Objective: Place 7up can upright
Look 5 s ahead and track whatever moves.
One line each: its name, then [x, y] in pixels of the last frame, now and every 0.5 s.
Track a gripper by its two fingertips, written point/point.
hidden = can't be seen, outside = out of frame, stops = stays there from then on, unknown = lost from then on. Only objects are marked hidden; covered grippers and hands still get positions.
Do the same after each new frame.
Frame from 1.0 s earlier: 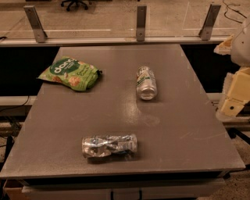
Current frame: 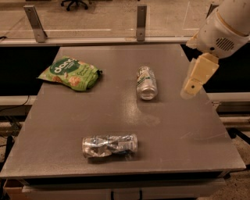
silver and green 7up can: [146, 83] [146, 83] [146, 83] [146, 83] [146, 83] [148, 83] [152, 82] [153, 75] [156, 68] [160, 63] [162, 62]
robot gripper: [185, 96]/[187, 45] [159, 86]/[171, 44] [134, 76]/[155, 44] [132, 79]/[159, 53] [131, 81]/[164, 63] [133, 83]/[166, 70] [139, 81]/[162, 72] [141, 71]/[162, 62] [141, 61]/[159, 52] [143, 54]/[157, 45] [147, 50]/[155, 41]

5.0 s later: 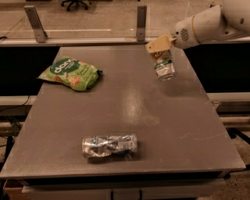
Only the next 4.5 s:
silver and green 7up can: [162, 62] [164, 60] [164, 61] [163, 63] [161, 64] [163, 70] [163, 75] [164, 76] stops
robot gripper: [147, 50]/[155, 41] [149, 47]/[155, 38] [150, 50]/[154, 37] [151, 54]/[154, 38] [151, 57]/[154, 41] [153, 62]/[155, 46] [154, 68]/[157, 52] [162, 79]/[166, 45] [169, 90]/[175, 39] [187, 85]/[192, 33]

